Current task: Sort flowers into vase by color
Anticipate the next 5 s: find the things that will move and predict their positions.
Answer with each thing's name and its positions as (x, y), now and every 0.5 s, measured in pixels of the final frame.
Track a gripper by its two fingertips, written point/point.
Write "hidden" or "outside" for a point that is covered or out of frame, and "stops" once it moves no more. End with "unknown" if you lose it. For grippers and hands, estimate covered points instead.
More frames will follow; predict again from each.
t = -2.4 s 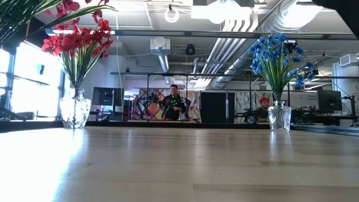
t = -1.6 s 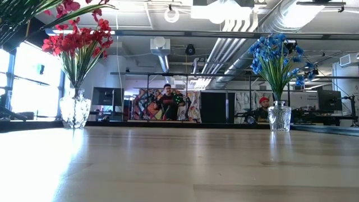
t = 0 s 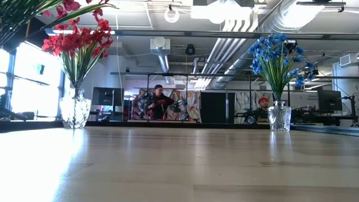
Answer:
robot's left gripper: outside outside outside outside outside (64, 4)/(64, 4) (71, 7)/(71, 7) outside (70, 5)/(70, 5) (77, 23)/(77, 23) (81, 45)/(81, 45)
robot's right gripper: outside outside outside outside (267, 5)/(267, 5) (265, 8)/(265, 8) (265, 9)/(265, 9) (265, 9)/(265, 9) (266, 8)/(266, 8) stops

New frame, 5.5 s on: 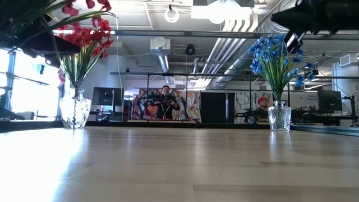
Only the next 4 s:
robot's left gripper: (80, 48)/(80, 48) (82, 52)/(82, 52) (78, 53)/(78, 53) (80, 49)/(80, 49) (80, 39)/(80, 39) stops
robot's right gripper: (270, 19)/(270, 19) (281, 37)/(281, 37) (284, 51)/(284, 51) stops

